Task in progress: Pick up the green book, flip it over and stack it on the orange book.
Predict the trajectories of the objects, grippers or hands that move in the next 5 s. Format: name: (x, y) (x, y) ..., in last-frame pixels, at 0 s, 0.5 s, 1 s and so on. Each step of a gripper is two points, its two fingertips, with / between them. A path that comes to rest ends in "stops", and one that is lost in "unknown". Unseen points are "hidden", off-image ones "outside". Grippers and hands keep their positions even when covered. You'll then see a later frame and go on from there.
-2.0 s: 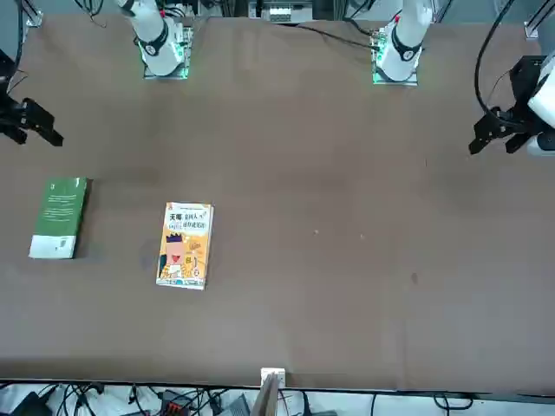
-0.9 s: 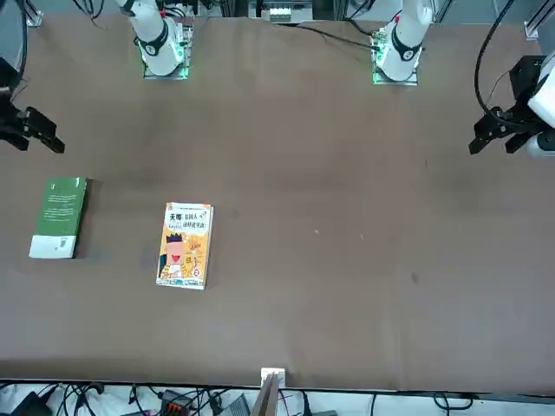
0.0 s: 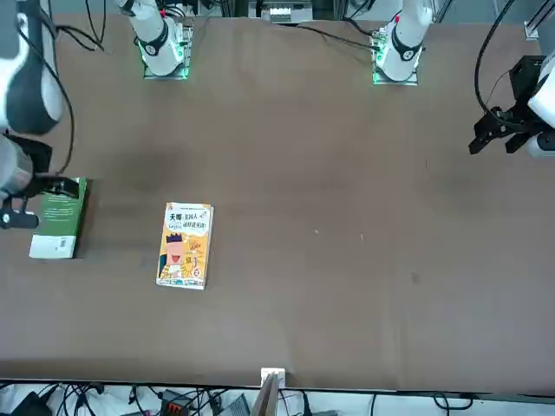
green book: (59, 218) (59, 218) (59, 218) (59, 218) (59, 218) (59, 218) (58, 218) (53, 217) (44, 216) (12, 194) (72, 182)
left gripper: (78, 197)/(43, 195) (83, 217)/(54, 213) (78, 217)/(58, 205) (76, 213)/(62, 200) (74, 213)/(63, 201) (69, 213)/(59, 201) (68, 211)/(62, 201) (63, 206)/(60, 201) (48, 203)/(43, 199) (17, 177)/(11, 175) (80, 164)/(72, 163)

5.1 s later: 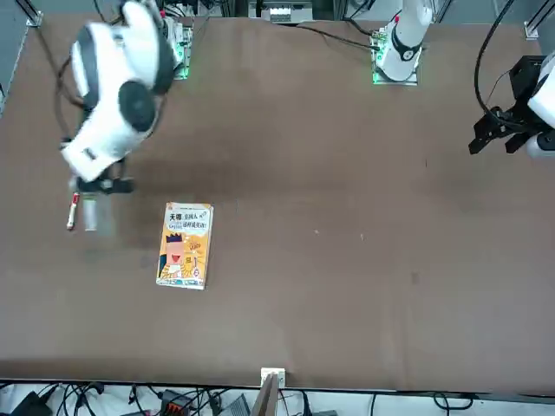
green book: (95, 180) (166, 215) (207, 235) (219, 240) (222, 239) (209, 234) (196, 229) (189, 227) (187, 229) (185, 231) (181, 232)
left gripper: (103, 161)/(95, 161) (171, 191)/(164, 191) (211, 209)/(205, 210) (224, 215)/(219, 218) (222, 217)/(219, 221) (206, 214)/(203, 218) (189, 212)/(187, 215) (180, 212)/(177, 216) (176, 215)/(174, 219) (173, 218)/(172, 222) (170, 221)/(169, 224)

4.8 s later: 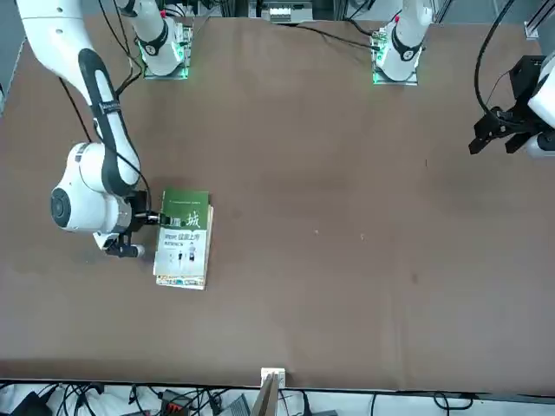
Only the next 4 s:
left gripper: (171, 220)/(170, 224) (168, 221)/(167, 224) (177, 223)/(170, 227) (171, 226)/(163, 230) (151, 226)/(136, 228) (115, 206)/(85, 209) (75, 173)/(37, 176) (68, 146)/(31, 146) (70, 132)/(33, 133)

